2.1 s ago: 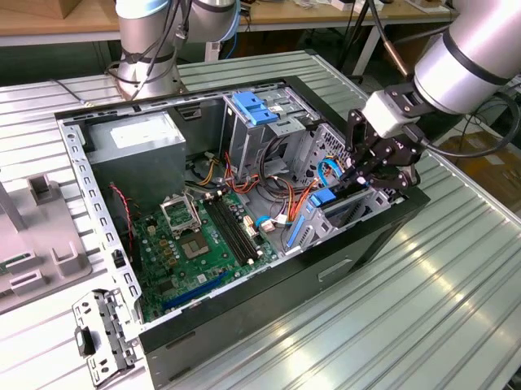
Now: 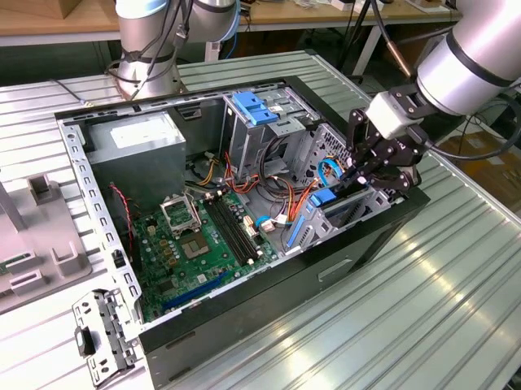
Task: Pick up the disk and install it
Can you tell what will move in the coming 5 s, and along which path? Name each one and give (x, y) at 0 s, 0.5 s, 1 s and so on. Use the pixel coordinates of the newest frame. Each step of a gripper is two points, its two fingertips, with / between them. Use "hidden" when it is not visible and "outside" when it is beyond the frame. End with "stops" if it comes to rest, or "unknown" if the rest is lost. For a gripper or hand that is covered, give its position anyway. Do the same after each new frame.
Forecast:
gripper: (350, 179)/(352, 183) (349, 180)/(351, 184) (349, 181)/(351, 185) (347, 178)/(353, 188) (348, 174)/(356, 185) (352, 165)/(360, 176) (353, 166)/(356, 171) (352, 171)/(352, 172) (349, 176)/(349, 176) stops

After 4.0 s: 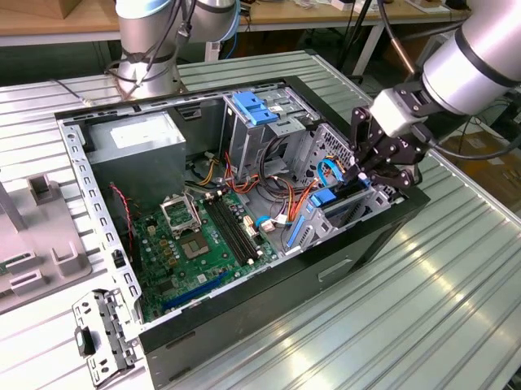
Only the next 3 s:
gripper: (349, 176)/(349, 176) (348, 178)/(348, 179) (348, 179)/(348, 179) (352, 177)/(352, 177) (357, 173)/(357, 174) (362, 168)/(362, 169) (365, 165)/(365, 166)

